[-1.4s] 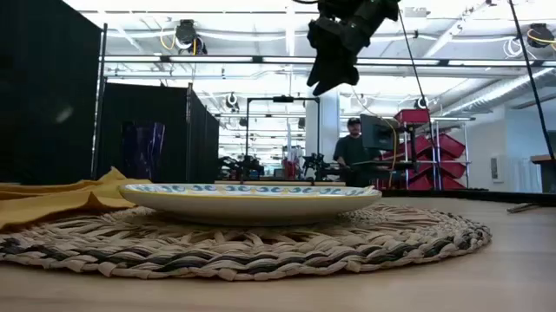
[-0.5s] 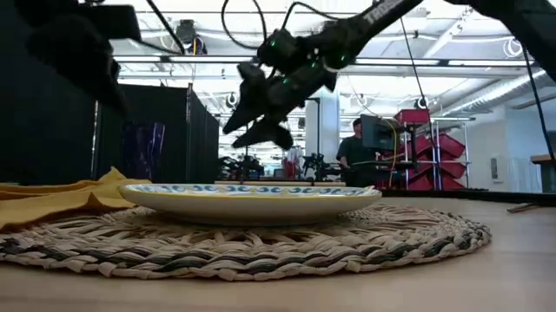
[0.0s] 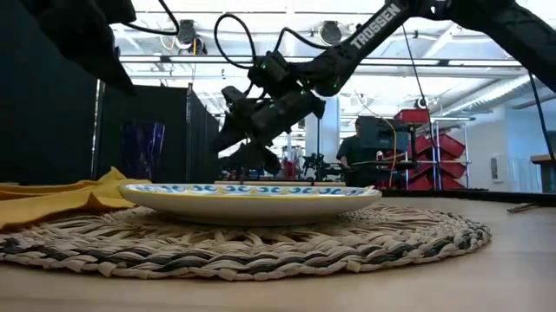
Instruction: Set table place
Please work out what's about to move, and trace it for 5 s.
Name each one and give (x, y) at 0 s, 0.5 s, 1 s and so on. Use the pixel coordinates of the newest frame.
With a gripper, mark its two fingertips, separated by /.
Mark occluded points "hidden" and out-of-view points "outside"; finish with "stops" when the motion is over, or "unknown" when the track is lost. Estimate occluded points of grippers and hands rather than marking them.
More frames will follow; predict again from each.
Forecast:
left gripper: (136, 96)/(128, 91) (126, 127)/(126, 123) (116, 159)/(125, 155) (109, 184)/(126, 181) (118, 184)/(137, 182) (140, 185)/(156, 182) (163, 186)/(175, 182) (122, 185)/(139, 183) (116, 187)/(128, 184) (115, 187)/(124, 184) (120, 187)/(125, 185)
right gripper: (209, 151)/(217, 163) (217, 129)/(224, 142) (225, 108)/(231, 121) (231, 92)/(238, 105) (233, 97)/(242, 109) (236, 100)/(244, 112) (238, 103)/(246, 114) (239, 104)/(247, 116) (241, 107)/(248, 118) (244, 109)/(252, 120) (246, 111)/(254, 122)

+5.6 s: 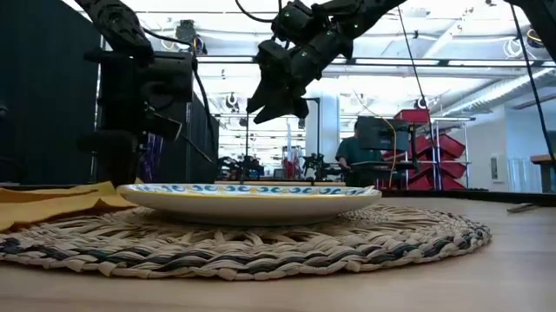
left gripper: (117, 189)/(123, 186) (126, 191)/(132, 188) (119, 180)/(126, 177) (113, 169)/(120, 166) (114, 128)/(117, 124) (108, 139)/(110, 135) (108, 167)/(121, 164) (105, 180)/(114, 178) (113, 175)/(119, 173) (130, 167)/(135, 165) (131, 189)/(137, 186)
right gripper: (247, 112)/(255, 122) (245, 109)/(253, 120) (248, 108)/(255, 119) (251, 107)/(258, 118) (253, 99)/(260, 110) stops

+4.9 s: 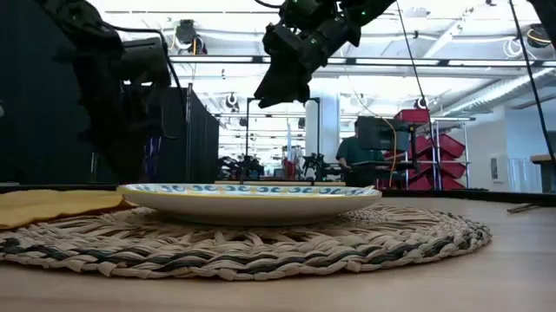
left gripper: (131, 189)/(136, 186) (131, 188)/(137, 185) (166, 118)/(169, 113) (171, 65)/(175, 60) (175, 62)/(179, 55) (174, 61)/(179, 54) (173, 61)/(180, 53) (173, 61)/(179, 53) (173, 61)/(180, 52) stops
right gripper: (255, 96)/(260, 107) (248, 94)/(254, 105) (220, 124)/(227, 137) (186, 167)/(195, 177) (122, 141)/(135, 154) (159, 145)/(171, 154) (184, 150)/(196, 158) (189, 167)/(203, 172) (195, 181)/(210, 184) (198, 188)/(214, 189) (199, 190)/(211, 190)

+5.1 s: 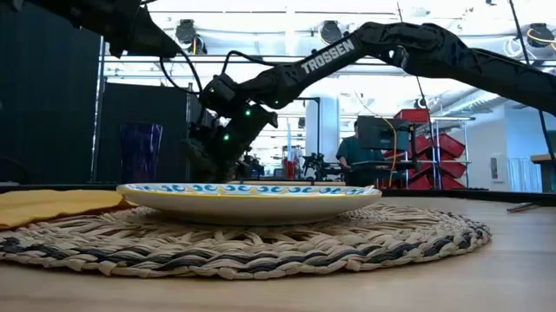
yellow cloth napkin: (64, 205) (65, 204) (70, 203) (74, 202) (75, 200) (75, 199) (69, 202) stops
left gripper: (173, 58)/(180, 49) (173, 60)/(180, 50) (170, 61)/(177, 52) (164, 58)/(171, 49) (162, 56)/(168, 48) (160, 56)/(167, 48) (162, 58)/(169, 50) (133, 98)/(138, 91) (112, 133)/(131, 128) (120, 165)/(140, 160) (122, 186)/(142, 180)
right gripper: (199, 190)/(210, 190) (199, 189)/(204, 189) (192, 185)/(196, 185) (178, 176)/(183, 178) (169, 172)/(173, 173) (160, 171)/(164, 173) (155, 185)/(159, 185) stops

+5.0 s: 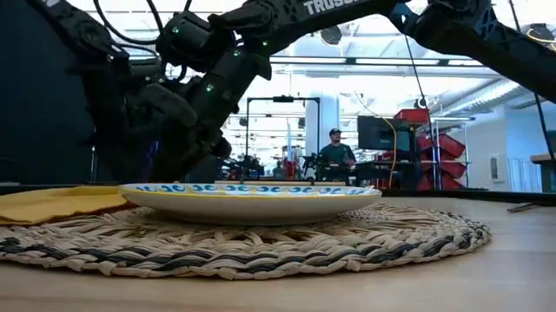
yellow cloth napkin: (69, 202) (69, 202) (69, 202) (69, 202) (69, 202) (69, 202) (76, 197) (76, 195) (73, 193) (73, 191) (69, 191)
dark purple glass: (142, 155) (144, 156) (145, 156) (146, 156) (146, 156) (146, 156) (149, 156) (151, 156) (155, 156) stops
left gripper: (122, 185)/(142, 180) (122, 188)/(143, 184) (123, 189)/(141, 186) (124, 189)/(138, 186) (126, 190)/(135, 187) (127, 190)/(133, 187) (129, 178)/(133, 175) (117, 176)/(121, 173) (101, 172)/(105, 169) (86, 163)/(90, 160) (55, 163)/(59, 160)
right gripper: (152, 185)/(157, 185) (152, 185)/(157, 185) (152, 185)/(158, 185) (153, 185)/(158, 185) (154, 185)/(159, 185) (154, 185)/(159, 185) (159, 184)/(164, 185) (163, 182)/(168, 183) (166, 181)/(171, 182) (181, 182)/(186, 184) (188, 182)/(193, 184)

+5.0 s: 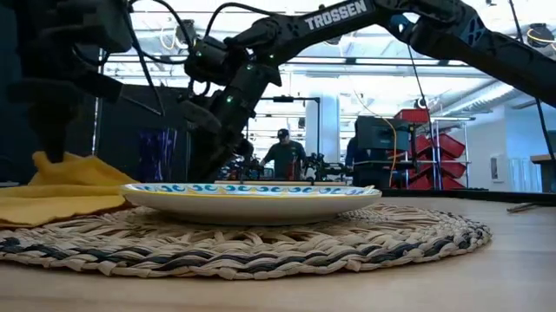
yellow cloth napkin: (69, 191) (68, 192) (67, 189) (63, 201) (63, 201) (63, 201) (63, 201) (63, 201) (63, 201) (75, 202) (99, 201)
left gripper: (55, 163)/(59, 160) (34, 165)/(38, 162) (25, 139)/(33, 137) (13, 117)/(32, 116) (54, 64)/(93, 66) (53, 61)/(95, 60) (52, 58)/(98, 53) stops
right gripper: (188, 182)/(193, 184) (186, 181)/(191, 183) (182, 181)/(189, 183) (176, 172)/(190, 175) (167, 160)/(182, 162) (170, 171)/(189, 172) (173, 181)/(196, 182) (177, 187)/(195, 187) (180, 189)/(189, 189) (207, 187)/(213, 187) (215, 178)/(220, 178)

